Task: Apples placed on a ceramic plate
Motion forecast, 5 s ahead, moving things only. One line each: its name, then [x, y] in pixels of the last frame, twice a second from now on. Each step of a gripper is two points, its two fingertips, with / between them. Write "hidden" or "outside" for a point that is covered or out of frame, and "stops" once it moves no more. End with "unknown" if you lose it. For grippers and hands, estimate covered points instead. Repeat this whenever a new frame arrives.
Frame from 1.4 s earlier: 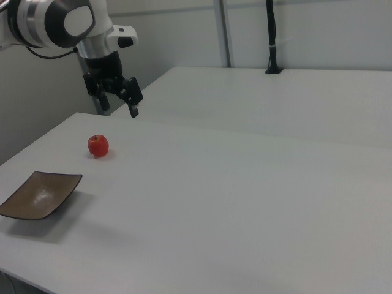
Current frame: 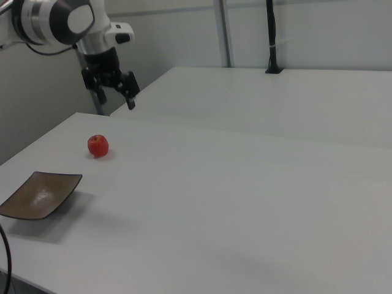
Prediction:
red apple: [98, 146] [98, 146] [98, 146] [98, 146] [98, 146] [98, 146] [98, 146] [95, 136] [90, 115] [78, 102] [50, 108]
gripper: [132, 108]/[106, 103] [112, 97]/[89, 93] [104, 114]/[83, 110] [104, 127]/[83, 124] [105, 136]/[85, 134] [107, 140]/[87, 140] [108, 142]/[89, 142] [104, 143]/[89, 143] [99, 126]/[85, 126] [86, 90]/[71, 89] [58, 95]/[41, 93]

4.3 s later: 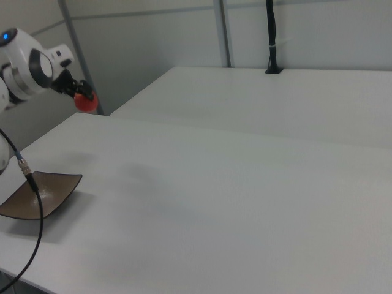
red apple: [86, 100] [59, 106] [36, 129] [28, 172] [35, 187] [38, 192] [41, 197] stops
gripper: [92, 99]/[77, 98] [66, 87]/[50, 85] [41, 128]/[22, 127] [36, 170]/[17, 170] [45, 184]/[26, 185] [51, 188]/[32, 190] [54, 187]/[29, 189] [47, 170]/[21, 172] [43, 124]/[18, 124] [75, 97]/[53, 92] [115, 106]/[94, 97]

